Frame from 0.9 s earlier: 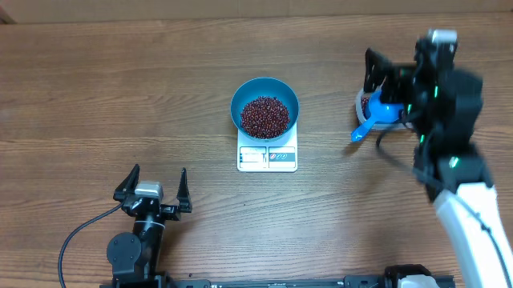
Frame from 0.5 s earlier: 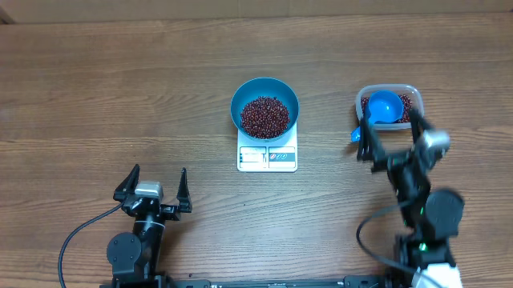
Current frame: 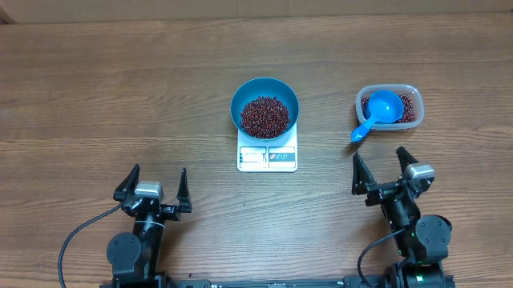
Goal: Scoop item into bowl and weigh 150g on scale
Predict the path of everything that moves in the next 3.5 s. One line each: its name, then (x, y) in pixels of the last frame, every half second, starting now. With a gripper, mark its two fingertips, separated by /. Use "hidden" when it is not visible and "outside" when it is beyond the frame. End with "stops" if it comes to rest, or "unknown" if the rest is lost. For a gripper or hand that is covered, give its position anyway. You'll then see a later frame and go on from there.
robot's right gripper: (357, 156)/(397, 150) (355, 165)/(395, 159) stops

